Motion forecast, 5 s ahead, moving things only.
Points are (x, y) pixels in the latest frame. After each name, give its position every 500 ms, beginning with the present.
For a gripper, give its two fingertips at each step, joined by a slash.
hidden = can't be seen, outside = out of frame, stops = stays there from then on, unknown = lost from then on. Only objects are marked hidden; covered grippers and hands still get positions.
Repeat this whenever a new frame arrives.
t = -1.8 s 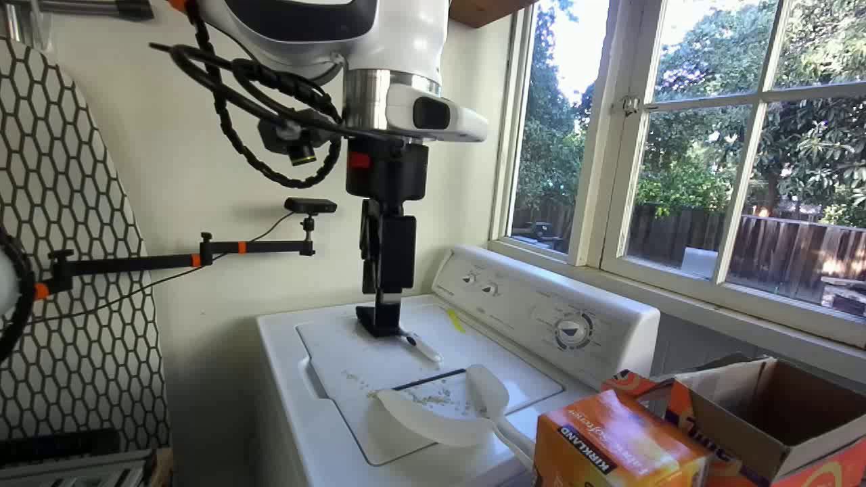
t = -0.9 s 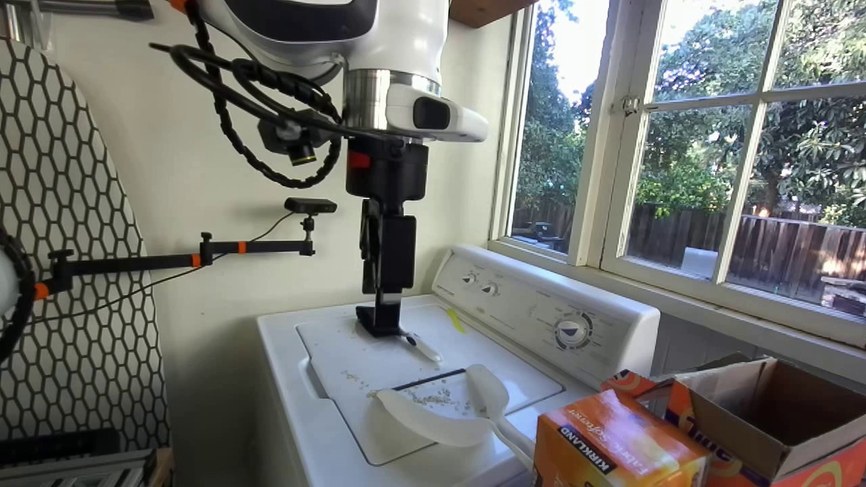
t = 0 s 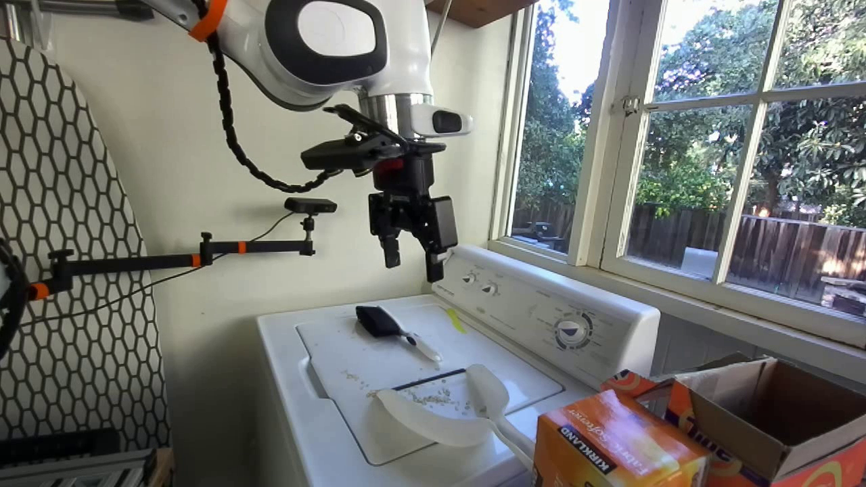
gripper: (435, 282)/(395, 270) (451, 266)/(404, 265) (448, 259)/(401, 261) (444, 246)/(399, 253) (421, 256)/(380, 265) (419, 275)/(383, 283) (415, 288)/(383, 296) (412, 307)/(380, 314) (414, 312)/(380, 317) (423, 316)/(387, 319) (425, 329)/(389, 332)

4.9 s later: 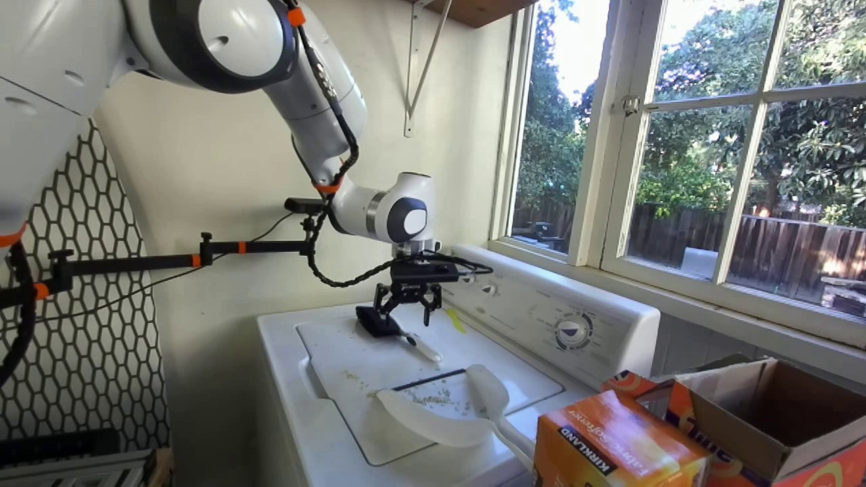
white hand brush with black bristles: (394, 330) (394, 330) (394, 330) (394, 330) (394, 330) (394, 330) (394, 330) (402, 324) (410, 318) (413, 313) (408, 310)
gripper: (425, 325)/(389, 328) (426, 336)/(391, 339) (438, 344)/(402, 347) (443, 347)/(406, 350) (447, 348)/(410, 350) (448, 349)/(410, 349) (437, 353)/(406, 350) (427, 352)/(415, 351) (428, 342)/(416, 342) (435, 327)/(423, 330) (427, 315)/(417, 320)

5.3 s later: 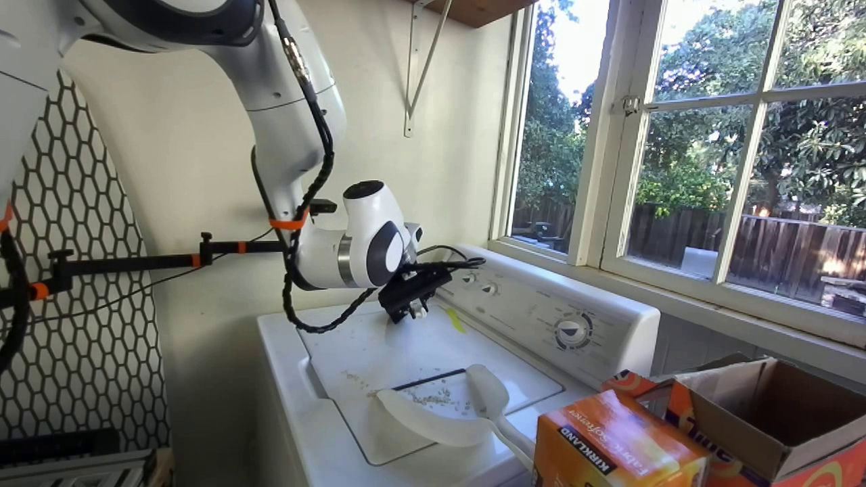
white hand brush with black bristles: (405, 308) (401, 307) (403, 299) (391, 291) (376, 289) (367, 291) (367, 299) (372, 309) (376, 319) (387, 322) (387, 314)
gripper: (424, 309)/(413, 315) (416, 307)/(405, 313) (426, 296)/(417, 304) (413, 286)/(406, 296) (395, 281)/(389, 292) (381, 283)/(376, 293) (377, 289)/(373, 300) (390, 297)/(386, 309) (404, 308)/(398, 320) (415, 315)/(409, 327) (413, 306)/(407, 318)

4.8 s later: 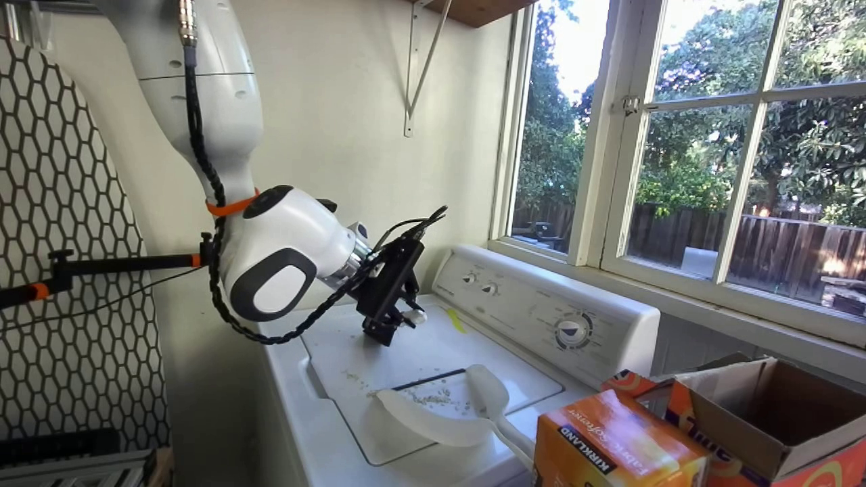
white hand brush with black bristles: (392, 322) (379, 303) (367, 287) (364, 288) (364, 290) (364, 294) (367, 299) (373, 306) (382, 311) (384, 318) (388, 322)
gripper: (418, 312)/(411, 324) (403, 291)/(397, 303) (385, 278)/(380, 290) (383, 280)/(378, 292) (385, 280)/(380, 291) (386, 283)/(382, 294) (388, 290)/(384, 300) (399, 298)/(394, 308) (407, 303)/(402, 314) (409, 310)/(403, 322) (414, 319)/(407, 331)

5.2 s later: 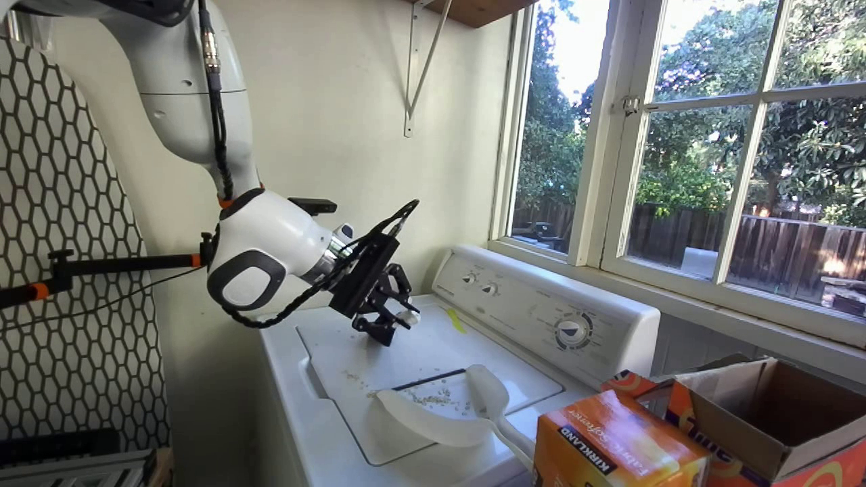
white hand brush with black bristles: (390, 323) (379, 296) (356, 307) (343, 312) (358, 327) (375, 340) (379, 356) (376, 341) (373, 321) (370, 302) (366, 313)
gripper: (414, 312)/(407, 325) (397, 283)/(391, 294) (378, 294)/(373, 306) (370, 301)/(364, 313) (387, 321)/(379, 333) (402, 338)/(392, 350) (400, 362)/(388, 374) (399, 329)/(388, 341) (394, 297)/(383, 308) (386, 293)/(376, 303) (378, 297)/(369, 307)

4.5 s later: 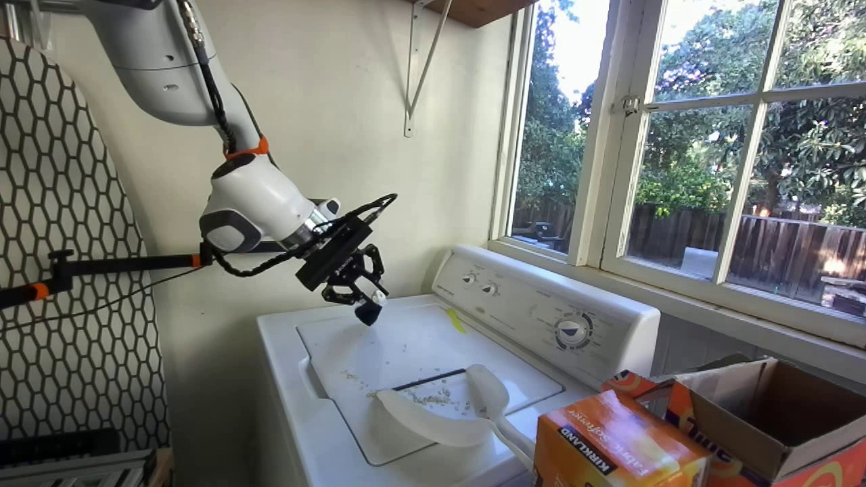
white hand brush with black bristles: (369, 300) (366, 314) (362, 328) (369, 340) (379, 344) (385, 347) (386, 356) (387, 368) (393, 375) (401, 362) (397, 351)
gripper: (385, 293)/(376, 303) (378, 299)/(369, 308) (383, 332)/(372, 341) (385, 346)/(373, 355) (389, 349)/(376, 358) (388, 347)/(374, 357) (378, 350)/(364, 360) (368, 358)/(353, 368) (370, 374)/(354, 384) (375, 351)/(362, 362) (381, 314)/(369, 325)

